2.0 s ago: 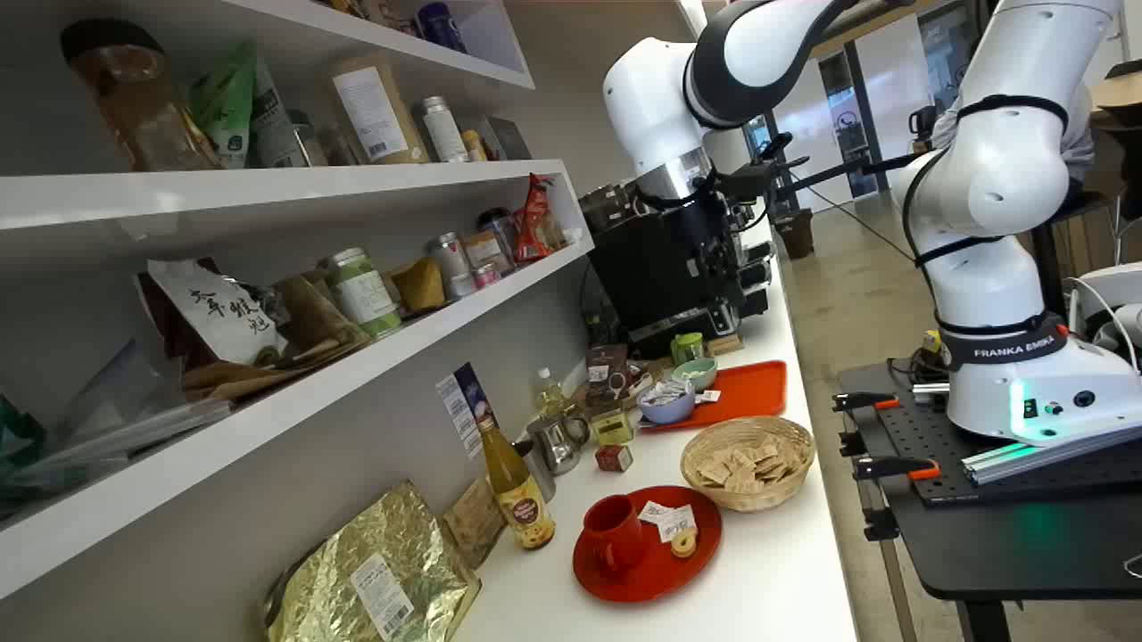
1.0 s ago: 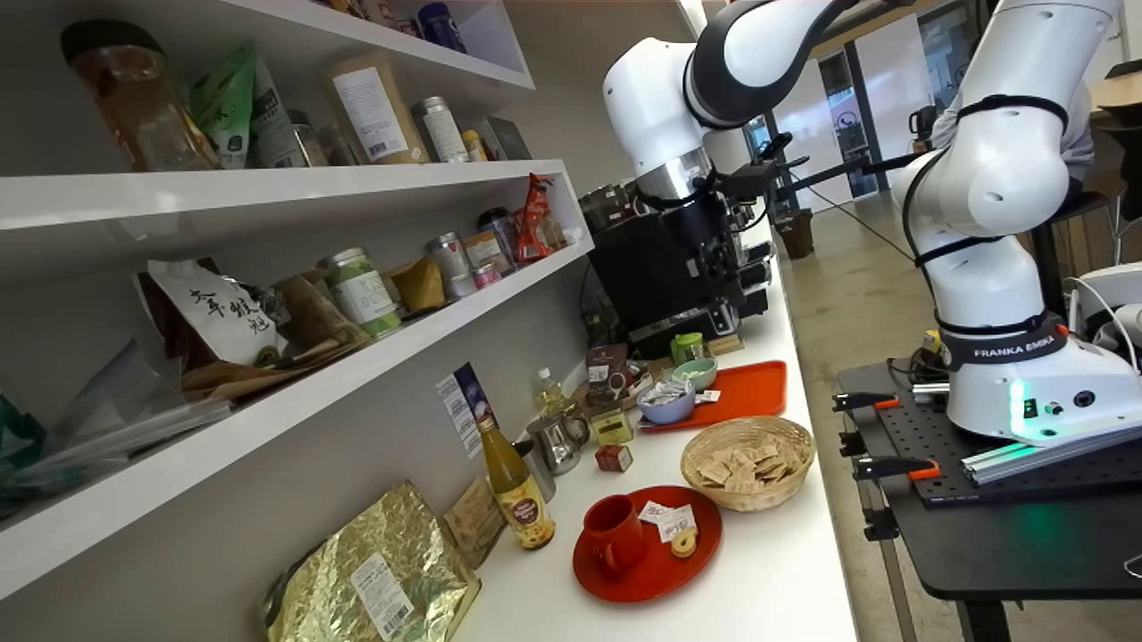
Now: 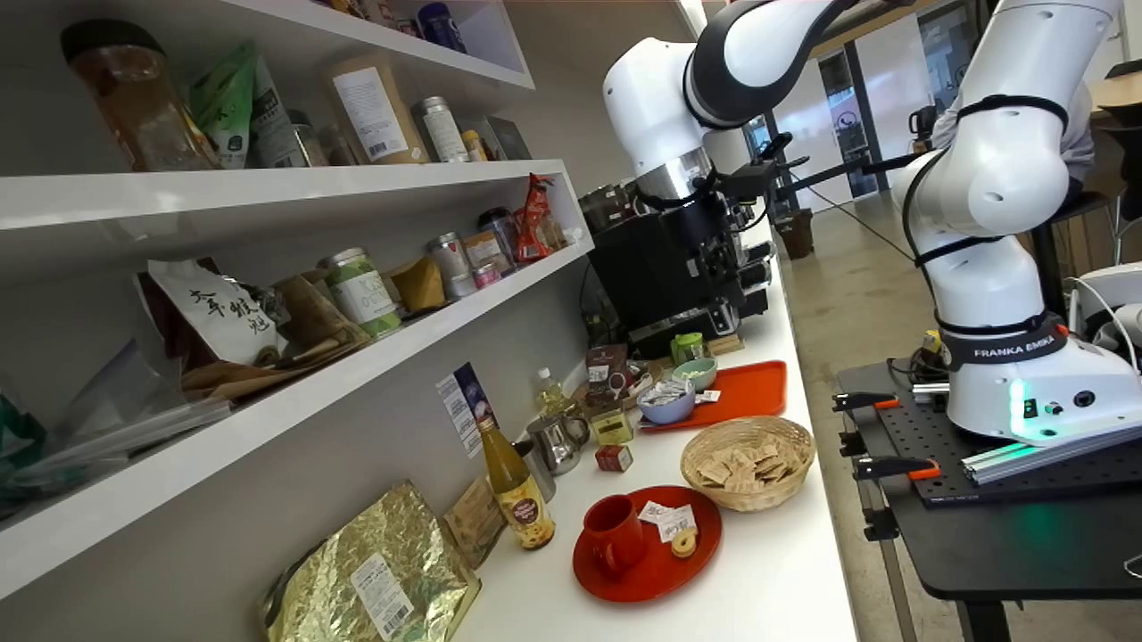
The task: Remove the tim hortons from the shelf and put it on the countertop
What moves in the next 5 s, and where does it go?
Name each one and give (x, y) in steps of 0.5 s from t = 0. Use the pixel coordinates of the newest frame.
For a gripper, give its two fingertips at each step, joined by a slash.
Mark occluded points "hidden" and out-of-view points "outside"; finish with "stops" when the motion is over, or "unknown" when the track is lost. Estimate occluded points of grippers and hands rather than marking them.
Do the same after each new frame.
gripper: (736, 307)/(724, 332) (735, 307)/(723, 333) (701, 304)/(678, 332) (680, 277)/(650, 303) (665, 239)/(633, 263) (626, 233)/(596, 255) (590, 208)/(561, 228) (564, 216)/(536, 234) (547, 211)/(519, 228) (541, 225)/(515, 243) (526, 249)/(514, 258)

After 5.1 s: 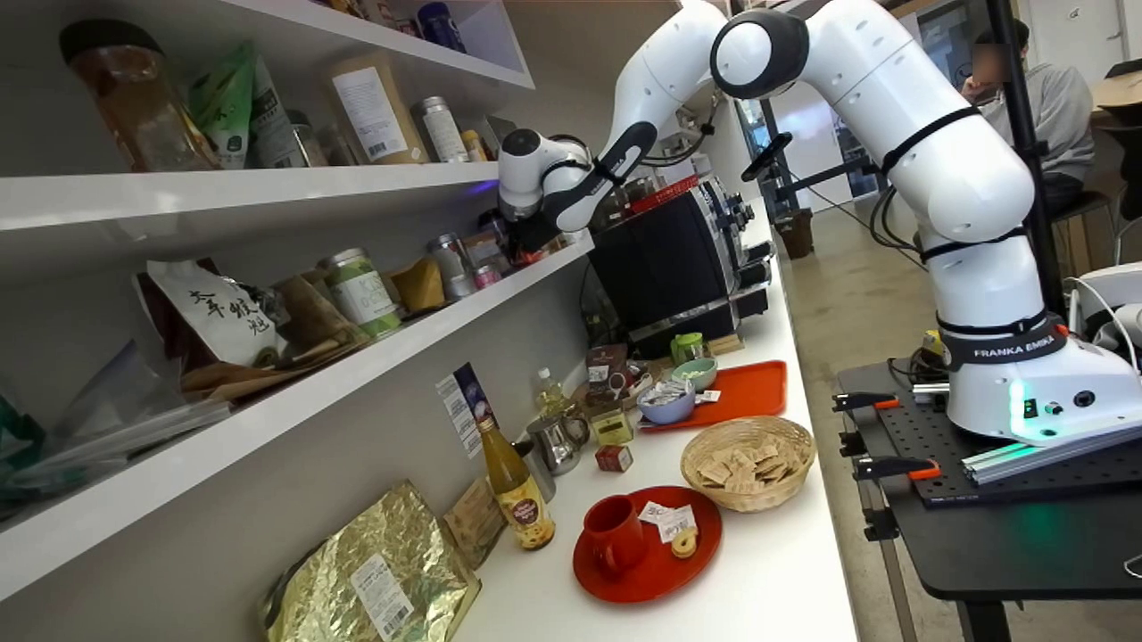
red Tim Hortons coffee bag: (528, 228) (528, 227) (544, 221) (584, 224) (572, 300) (556, 381) (558, 430) (564, 470) (564, 520) (560, 572) (538, 600)
gripper: (524, 250)/(514, 258) (520, 250)/(519, 250) (540, 244)/(540, 245) (588, 236)/(588, 236) (588, 295)/(587, 295) (576, 393)/(576, 394) (579, 464)/(579, 465) (581, 494)/(581, 495) (611, 552)/(611, 554) (602, 595)/(602, 596) (583, 626)/(583, 627)

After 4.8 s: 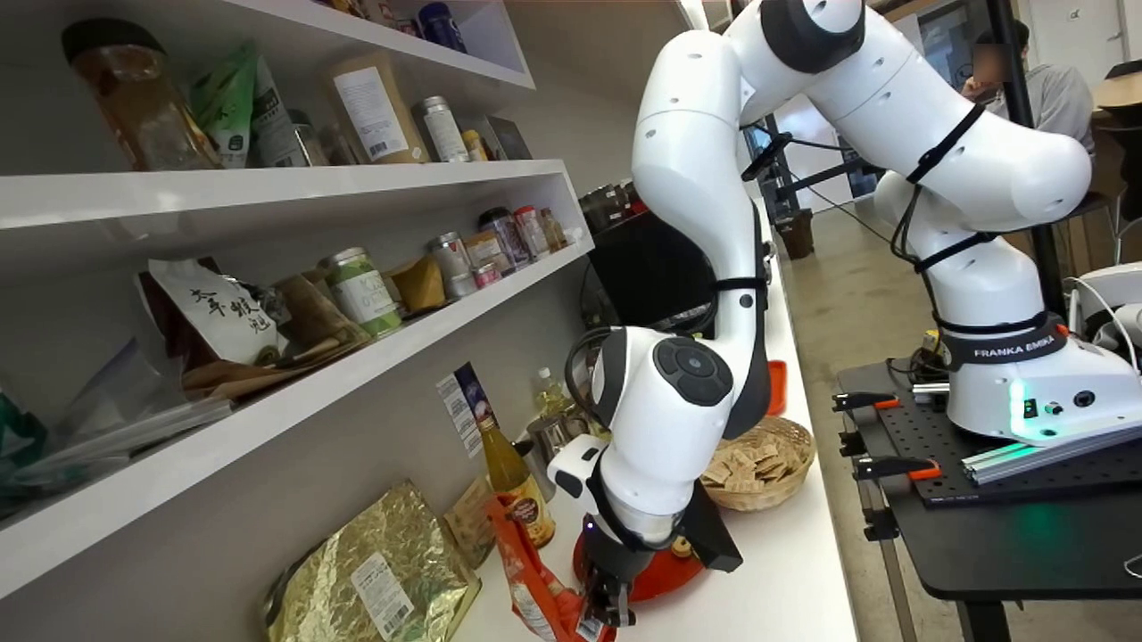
red Tim Hortons coffee bag: (541, 589) (536, 616) (544, 633) (557, 618) (570, 604) (582, 590) stops
gripper: (584, 611)/(584, 612) outside outside outside (597, 625)/outside (612, 603)/outside (658, 567)/(670, 629) (642, 512)/(641, 567) (606, 420)/(591, 466) (608, 374)/(586, 411) (598, 342)/(584, 374)

